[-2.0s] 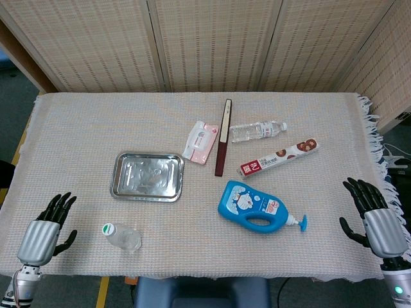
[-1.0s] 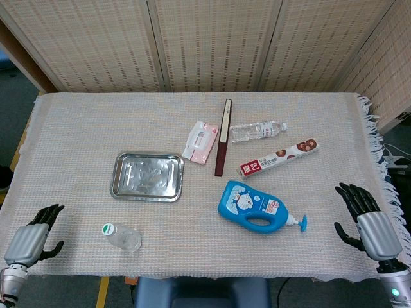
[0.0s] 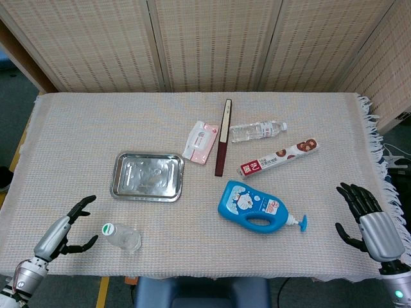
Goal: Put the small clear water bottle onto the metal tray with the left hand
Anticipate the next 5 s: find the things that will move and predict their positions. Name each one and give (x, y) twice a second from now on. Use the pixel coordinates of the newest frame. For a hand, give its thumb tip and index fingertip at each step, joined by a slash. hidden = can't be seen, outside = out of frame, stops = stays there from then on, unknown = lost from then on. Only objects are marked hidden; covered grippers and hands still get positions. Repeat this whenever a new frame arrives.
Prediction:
clear bottle with green-white cap: (123, 237) (123, 237) (123, 237) (123, 237) (122, 236) (118, 234) (96, 208) (101, 190) (98, 183) (94, 185) (100, 186)
left robot hand: (97, 235)/(96, 196) (87, 250)/(87, 209) (98, 253)/(97, 212) (116, 248)/(113, 209) (122, 243)/(118, 206) (117, 237)/(121, 220) (100, 213)/(101, 195) (100, 194)/(102, 177) (97, 186)/(99, 169) (100, 190)/(99, 172) (104, 191)/(103, 173)

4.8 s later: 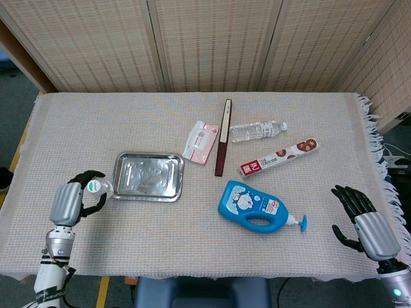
clear bottle with green-white cap: (100, 188) (99, 182) (108, 177) (109, 159) (112, 161) (111, 160) (119, 164) (136, 170) stops
left robot hand: (105, 193)/(105, 175) (102, 187)/(100, 169) (112, 182)/(110, 165) (115, 166)/(112, 146) (116, 168)/(114, 150) (115, 168)/(113, 149) (124, 171)/(124, 153) (139, 172)/(140, 156) (140, 170)/(137, 146) (139, 174)/(133, 142) (137, 175)/(132, 142)

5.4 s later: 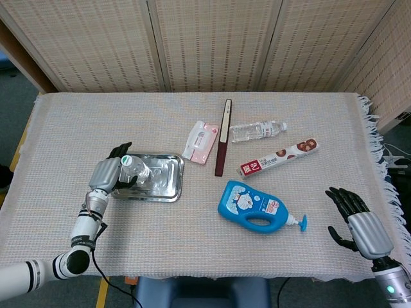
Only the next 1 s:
left robot hand: (136, 176)/(132, 142) (127, 178)/(119, 145) (108, 179)/(103, 146)

